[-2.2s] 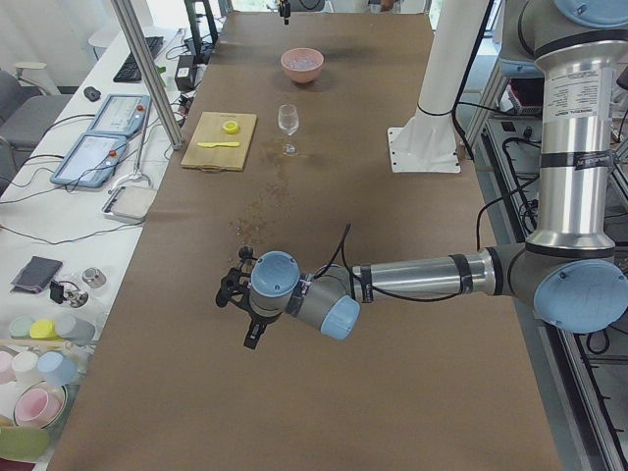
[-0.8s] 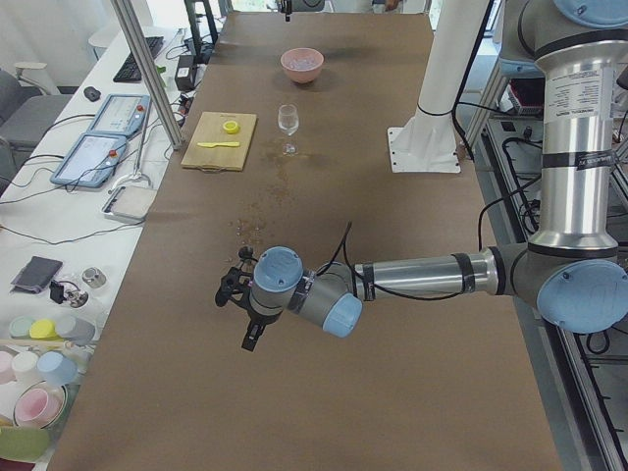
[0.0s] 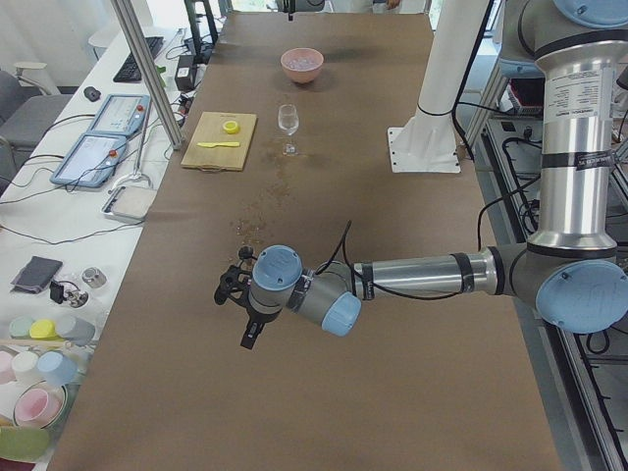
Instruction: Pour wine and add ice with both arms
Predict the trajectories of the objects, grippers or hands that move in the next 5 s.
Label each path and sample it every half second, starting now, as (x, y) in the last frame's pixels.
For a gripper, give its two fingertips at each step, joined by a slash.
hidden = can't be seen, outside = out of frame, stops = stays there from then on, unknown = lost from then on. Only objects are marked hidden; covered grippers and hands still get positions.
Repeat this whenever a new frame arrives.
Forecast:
robot's left gripper: (249, 334)/(265, 303) (252, 334)/(267, 302) (246, 324)/(264, 295) (246, 327)/(266, 299) (244, 319)/(262, 289) (238, 294)/(256, 267) (237, 284)/(254, 259) (243, 277)/(257, 252) (246, 273)/(260, 249) stops

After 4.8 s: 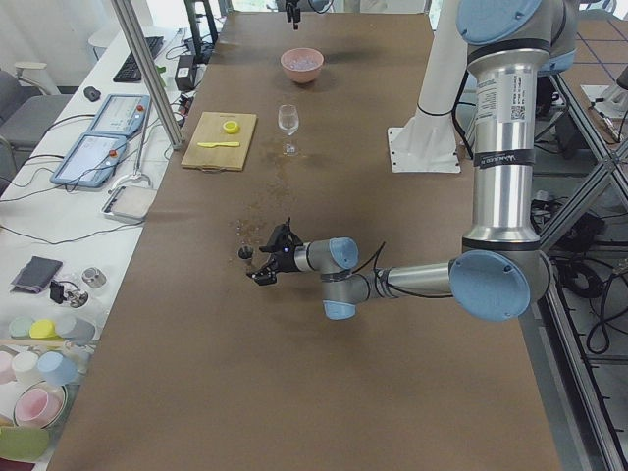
steel jigger: (247, 262) (247, 262) (247, 262) (247, 262) (247, 262) (247, 262) (247, 260) (246, 253) (248, 220) (249, 175) (260, 137)
robot's left gripper: (249, 274)/(260, 251) (248, 271)/(257, 247) (248, 272)/(256, 249) (245, 271)/(253, 248) (242, 270)/(250, 248) (241, 274)/(248, 253) (240, 271)/(245, 256) (241, 262)/(243, 255) (234, 223)/(237, 218) (232, 174)/(235, 169) (256, 138)/(259, 133)

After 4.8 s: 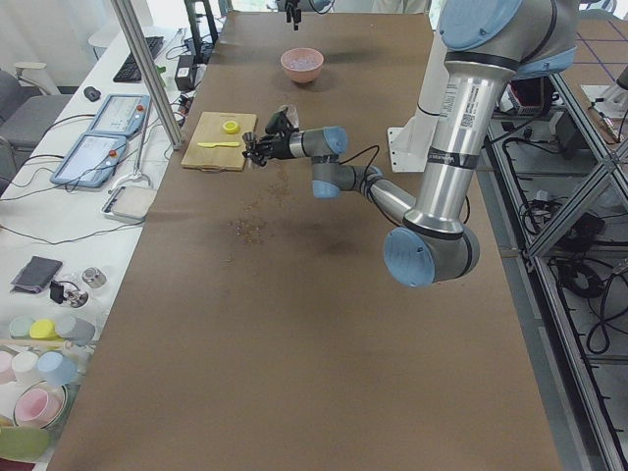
steel jigger: (250, 150) (272, 122) (277, 117) (279, 114) (281, 111) (281, 112) (281, 113) (281, 114) (280, 113) (278, 112) (271, 113)
robot's left gripper: (242, 157)/(245, 152) (267, 123)/(269, 120) (269, 119)/(272, 118) (270, 116)/(273, 116) (273, 115)/(276, 117) (275, 115)/(278, 118) (275, 112)/(279, 116) (275, 114)/(279, 118) (275, 110)/(279, 115) (273, 110)/(277, 116) (266, 105)/(270, 109)

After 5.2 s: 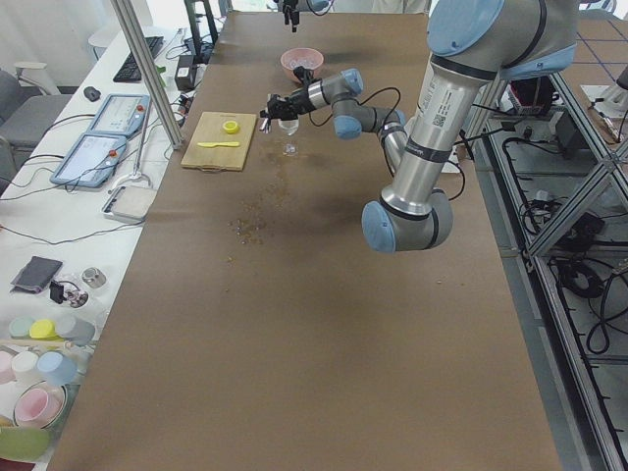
steel jigger: (269, 113) (253, 165) (246, 208) (240, 250) (237, 268) (237, 270) (238, 271) (239, 273) (243, 275) stops
robot's left gripper: (260, 117)/(265, 120) (247, 167)/(250, 165) (232, 230)/(236, 226) (231, 265)/(235, 259) (232, 273)/(236, 266) (230, 275)/(233, 268) (232, 277)/(235, 270) (235, 278)/(238, 272) (235, 282)/(243, 267) (238, 286)/(249, 262) (251, 283)/(263, 259)

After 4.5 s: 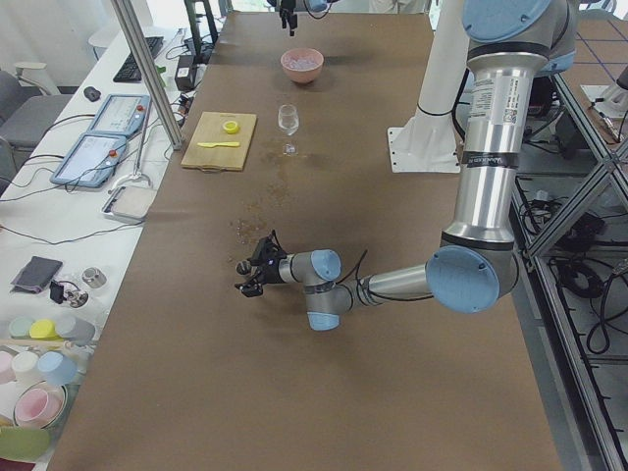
clear ice cube: (302, 65) (302, 65) (302, 65) (302, 65) (302, 65) (302, 65) (302, 65) (302, 65) (302, 65) (300, 69) (291, 82)
robot's left gripper: (238, 286)/(249, 262) (251, 283)/(263, 259) (256, 291)/(268, 265) (257, 299)/(266, 269) (273, 280)/(273, 248) (283, 288)/(287, 256) (284, 308)/(293, 277) (284, 311)/(293, 280) stops
robot's right gripper: (292, 40)/(285, 33) (292, 40)/(284, 32) (290, 39)/(283, 32) (289, 41)/(282, 34) (291, 48)/(286, 40) (301, 57)/(298, 48) (308, 67)/(304, 58) (308, 69)/(306, 62) (307, 70)/(305, 65) (299, 67)/(299, 64) (287, 76)/(288, 74)

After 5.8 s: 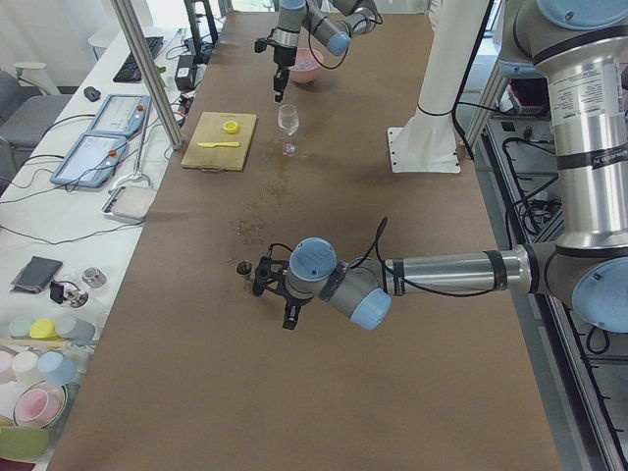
clear ice cube: (278, 101) (280, 103) (282, 105) (284, 110) (286, 118) (288, 126) stops
robot's left gripper: (288, 320)/(296, 288) (288, 320)/(295, 288) (287, 321)/(295, 289) (287, 321)/(295, 289) (278, 315)/(286, 283) (263, 316)/(274, 286) (261, 329)/(274, 299) (269, 343)/(281, 312) (262, 332)/(275, 301) (266, 321)/(279, 290) (260, 315)/(273, 284)
robot's right gripper: (277, 106)/(279, 104) (280, 108)/(282, 106) (282, 110)/(284, 108) (286, 105)/(290, 99) (290, 77)/(292, 70) (295, 42)/(292, 34) (300, 23)/(295, 14) stops

